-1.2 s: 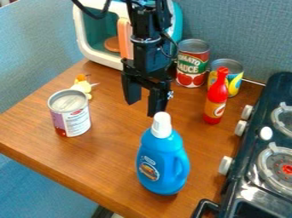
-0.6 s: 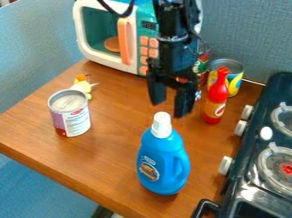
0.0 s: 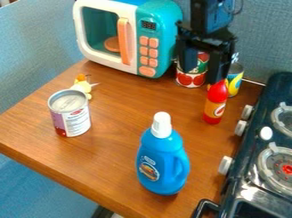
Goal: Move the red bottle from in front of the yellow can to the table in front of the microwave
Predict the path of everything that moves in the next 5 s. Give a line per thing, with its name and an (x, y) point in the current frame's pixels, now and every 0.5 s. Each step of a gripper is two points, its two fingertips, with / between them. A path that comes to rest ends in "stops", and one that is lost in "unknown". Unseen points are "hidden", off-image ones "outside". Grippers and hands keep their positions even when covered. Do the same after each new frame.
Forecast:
red sauce bottle: (216, 97) (216, 97) (217, 98) (217, 98) (217, 98) (209, 99) (185, 86) (156, 69) (129, 62) (119, 72) (118, 79)
black robot gripper: (189, 70)/(214, 83) (209, 67)/(232, 81) (211, 72)/(231, 84) (212, 76)/(230, 87) (214, 81)/(229, 91) (202, 85)/(215, 92) (176, 73)/(188, 78) (146, 56)/(158, 60) (119, 50)/(131, 53) (109, 60)/(121, 63) (107, 68)/(119, 70)

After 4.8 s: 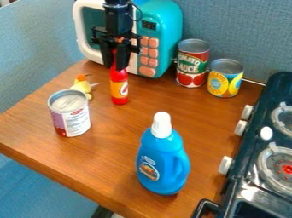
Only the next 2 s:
black robot gripper: (109, 66)/(120, 70) (104, 69)/(117, 72) (98, 71)/(120, 75) (91, 61)/(114, 66) (82, 54)/(104, 60)

